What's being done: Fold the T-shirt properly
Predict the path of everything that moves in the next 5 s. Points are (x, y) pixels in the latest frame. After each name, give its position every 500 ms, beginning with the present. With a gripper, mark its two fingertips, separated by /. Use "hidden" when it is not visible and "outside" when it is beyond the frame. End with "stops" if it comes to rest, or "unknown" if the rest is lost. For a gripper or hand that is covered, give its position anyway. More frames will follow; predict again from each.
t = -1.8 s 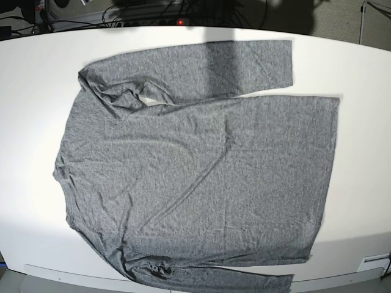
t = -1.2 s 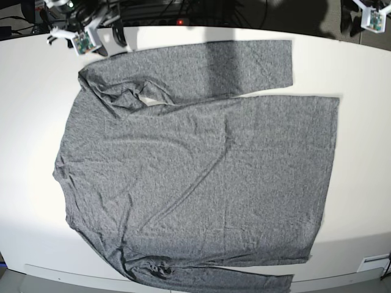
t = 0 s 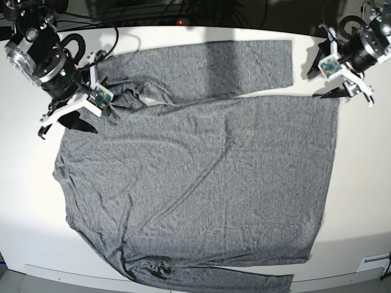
robot's left gripper: (318, 90)/(309, 73) (334, 94)/(327, 79) (335, 102)/(327, 86) (324, 97)/(316, 82) (348, 97)/(343, 83) (350, 100)/(348, 86) (344, 104)/(342, 89) (340, 111)/(336, 97) (317, 102)/(315, 88) (319, 91)/(319, 90) (315, 91)/(315, 90)
robot's right gripper: (112, 113)/(101, 129) (123, 106)/(112, 124) (126, 106)/(114, 123) (128, 110)/(116, 127) (128, 110)/(116, 127) (126, 109)/(114, 126) (126, 109)/(114, 126) (125, 109)/(113, 126) (124, 108)/(112, 125) (129, 106)/(117, 123) (93, 79)/(82, 106)

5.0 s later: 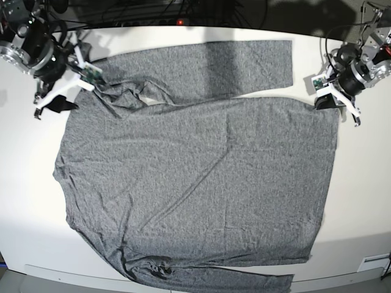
grey long-sleeved T-shirt: (193, 165) (192, 165) (192, 165) (192, 165) (192, 165) (193, 167) (193, 171) (193, 174) (193, 179) (193, 188) (192, 196)
robot's left gripper: (315, 91)/(315, 90) (302, 92)/(302, 91) (301, 92)/(301, 91) (302, 92)/(302, 91) (302, 92)/(302, 91) (313, 104)/(313, 104) (323, 124)/(323, 124) (324, 144)/(324, 144) (325, 147)/(325, 147) (327, 154)/(327, 154) (321, 180)/(321, 179)
robot's right gripper: (93, 79)/(82, 106) (75, 60)/(73, 83) (91, 57)/(90, 78) (95, 59)/(95, 65) (92, 66)/(92, 66) (100, 91)/(99, 91) (120, 123)/(120, 124) (135, 148)/(134, 148) (124, 160)/(123, 161) (80, 175)/(79, 175) (80, 185)/(79, 185)

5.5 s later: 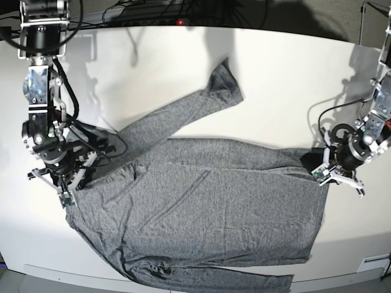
robot's left gripper: (316, 176)/(316, 175) (313, 193)/(313, 192) (307, 192)/(307, 192) (309, 188)/(309, 188) (311, 186)/(311, 186) (311, 186)/(311, 186) (314, 204)/(314, 204) (319, 219)/(312, 212) (317, 213)/(309, 208) (259, 137)/(251, 128) (191, 90)/(181, 77)
robot's right gripper: (83, 192)/(83, 193) (79, 212)/(78, 212) (90, 204)/(90, 204) (99, 213)/(98, 214) (97, 215)/(97, 215) (91, 215)/(79, 218) (96, 218)/(84, 220) (97, 211)/(86, 213) (99, 210)/(87, 213) (55, 198)/(43, 200) (34, 199)/(23, 200)

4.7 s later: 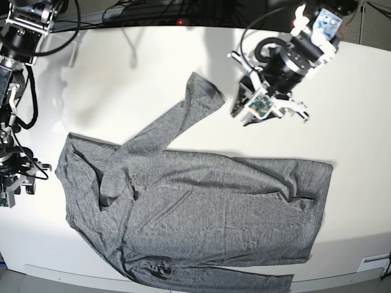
robot's left gripper: (238, 118)/(229, 109) (190, 81)/(180, 69) (192, 87)/(184, 76) (190, 83)/(180, 72) (188, 84)/(179, 73) (187, 80)/(178, 70) (188, 81)/(184, 76) (186, 79)/(186, 78) (186, 83)/(186, 82) (198, 135)/(198, 134) (213, 188)/(212, 188)

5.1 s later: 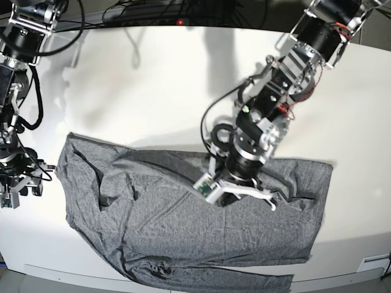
grey long-sleeved T-shirt: (191, 211) (192, 212) (192, 212) (192, 212) (192, 212) (192, 212) (192, 212) (192, 212) (193, 211) (196, 203) (197, 185)
robot's left gripper: (221, 198)/(221, 198) (251, 209)/(250, 209) (277, 226)/(277, 226) (279, 212)/(278, 212) (287, 217)/(280, 212) (287, 224)/(281, 218) (286, 210)/(279, 206) (284, 191)/(277, 187) (283, 190)/(276, 187) (298, 170)/(291, 166) (292, 150)/(285, 145)
robot's right gripper: (41, 201)/(29, 201) (40, 201)/(28, 201) (40, 200)/(29, 200) (40, 199)/(29, 200) (40, 199)/(29, 200) (47, 206)/(35, 205) (63, 195)/(52, 194) (86, 188)/(75, 187) (101, 169)/(90, 170) (99, 152)/(88, 153) (100, 119)/(89, 122)

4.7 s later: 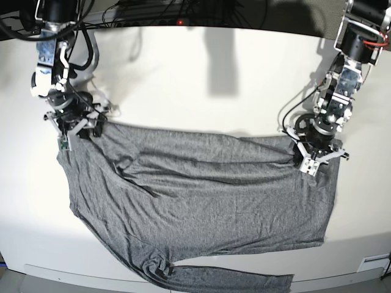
grey long-sleeved T-shirt: (196, 197) (197, 178) (199, 156) (196, 143) (194, 131) (193, 126) (193, 123) (193, 120) stops
robot's left gripper: (293, 159)/(286, 154) (302, 141)/(295, 136) (302, 111)/(295, 105) (297, 85)/(290, 80) (293, 65)/(286, 59) (291, 55)/(285, 49) (292, 56)/(286, 51) (296, 58)/(290, 52) (302, 67)/(295, 61) (317, 77)/(310, 70) (327, 125)/(319, 120)
robot's right gripper: (100, 138)/(89, 140) (102, 107)/(90, 110) (103, 77)/(91, 81) (91, 65)/(80, 70) (88, 49)/(76, 54) (81, 46)/(69, 51) (76, 59)/(63, 63) (76, 67)/(63, 71) (76, 67)/(63, 71) (76, 67)/(63, 71) (81, 121)/(67, 123)

